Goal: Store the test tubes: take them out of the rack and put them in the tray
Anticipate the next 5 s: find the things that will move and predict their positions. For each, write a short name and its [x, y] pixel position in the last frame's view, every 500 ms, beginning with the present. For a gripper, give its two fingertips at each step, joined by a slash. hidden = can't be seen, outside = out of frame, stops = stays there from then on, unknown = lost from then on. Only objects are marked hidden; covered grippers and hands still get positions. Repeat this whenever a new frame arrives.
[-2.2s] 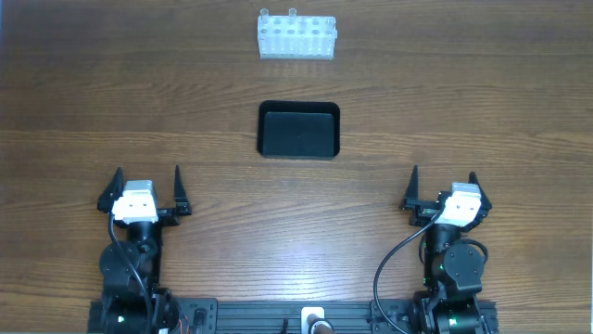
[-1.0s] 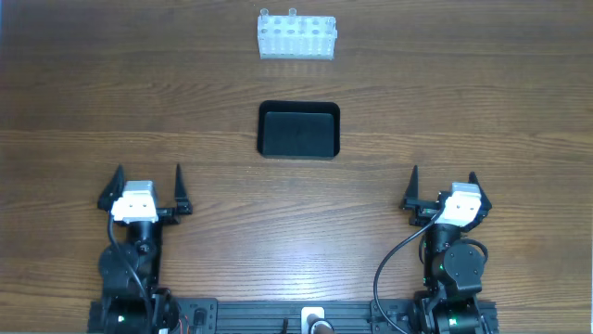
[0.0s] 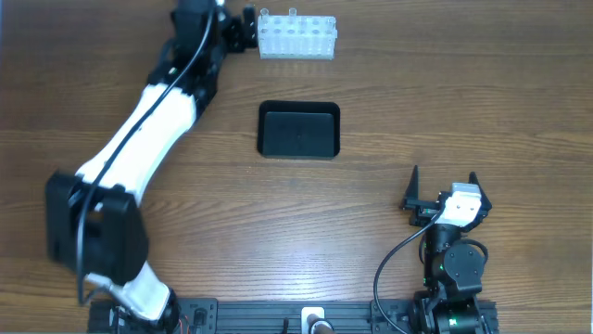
clear test tube: [265, 29] hidden hidden hidden hidden hidden hidden hidden hidden [279, 109] [282, 119]
robot's left gripper: [198, 5]/[247, 5] [226, 8]/[269, 6] [236, 6]/[278, 5] [244, 4]/[277, 2] [256, 2]/[278, 2] [263, 3]/[272, 3] [264, 3]/[268, 3] outside outside [278, 84]/[282, 84] [278, 94]/[282, 94]

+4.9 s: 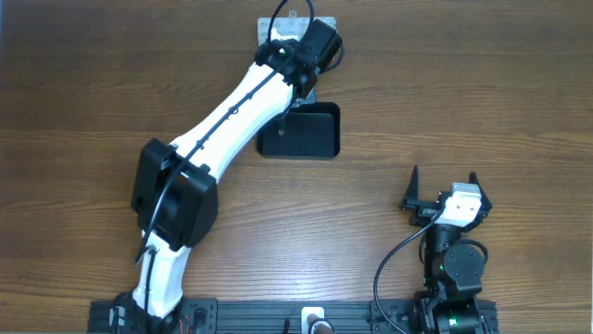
clear test tube: [283, 117] [281, 126] [277, 127] [278, 134] [274, 134] stops
robot's left gripper: [279, 91]/[283, 90] [278, 103]/[282, 103] [274, 105]/[278, 105] [275, 113]/[279, 113] [266, 86]/[291, 83] outside outside outside/[302, 9] outside/[302, 10] outside/[300, 6] [279, 6]/[298, 12]

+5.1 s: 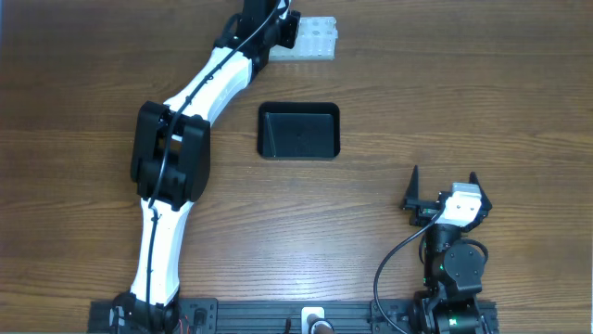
clear test tube: hidden hidden hidden hidden [273, 93] [277, 105] [281, 120] [283, 128] [283, 132] stops
robot's left gripper: [280, 7]/[298, 13] [289, 9]/[298, 12] [292, 10]/[297, 12] outside [262, 32]/[268, 32] [279, 89]/[284, 88] [281, 104]/[285, 103] [282, 106]/[287, 105] [279, 107]/[291, 106] outside outside

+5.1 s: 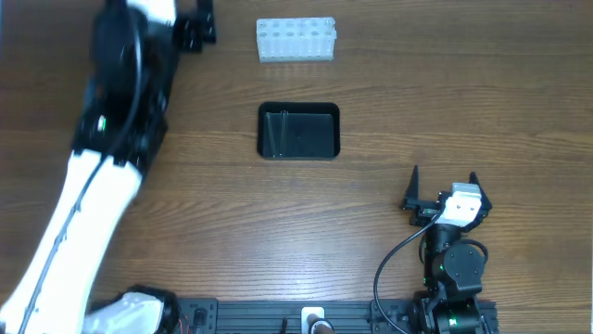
robot's left gripper: outside [111, 113]/[171, 116] [135, 159]/[187, 163] [138, 166]/[188, 169] stops
robot's right gripper: [419, 167]/[471, 174] [419, 167]/[471, 174] [419, 167]/[471, 174] [419, 167]/[471, 174] [419, 167]/[471, 174] [419, 167]/[471, 174] [422, 164]/[474, 171] [413, 99]/[468, 103] [306, 50]/[350, 42] [274, 24]/[316, 19] [275, 20]/[312, 16]

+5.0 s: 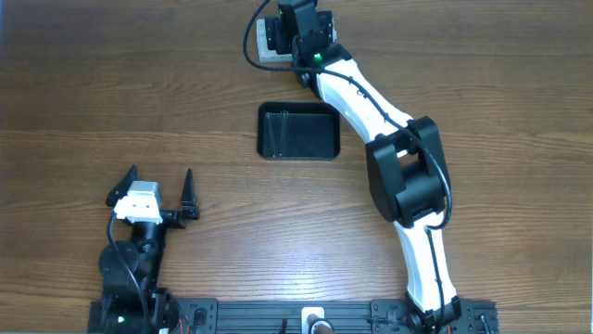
clear test tube: hidden hidden hidden hidden hidden hidden [310, 109] [309, 118] [307, 126] [305, 127] [306, 131]
robot's right gripper: [275, 20]/[312, 16] [285, 20]/[309, 18] [292, 20]/[308, 19] [298, 20]/[305, 19] [301, 20]/[303, 19] outside [318, 23]/[321, 22] [307, 90]/[310, 90] [306, 102]/[308, 102] [305, 103]/[307, 103] [303, 106]/[305, 106]

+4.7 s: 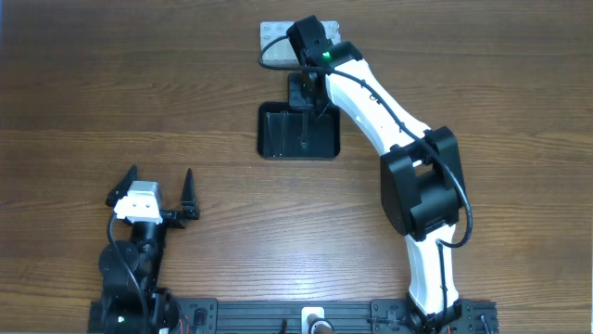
clear test tube: [335, 48] [335, 48] hidden hidden hidden hidden hidden hidden hidden hidden [348, 43]
robot's right gripper: [303, 101]/[306, 101] [303, 109]/[305, 109] [296, 112]/[310, 111] [306, 10]/[337, 8] [306, 18]/[349, 15] [323, 11]/[357, 10] [326, 17]/[344, 16] [328, 19]/[337, 18] [329, 19]/[333, 19] [329, 6]/[332, 6] outside

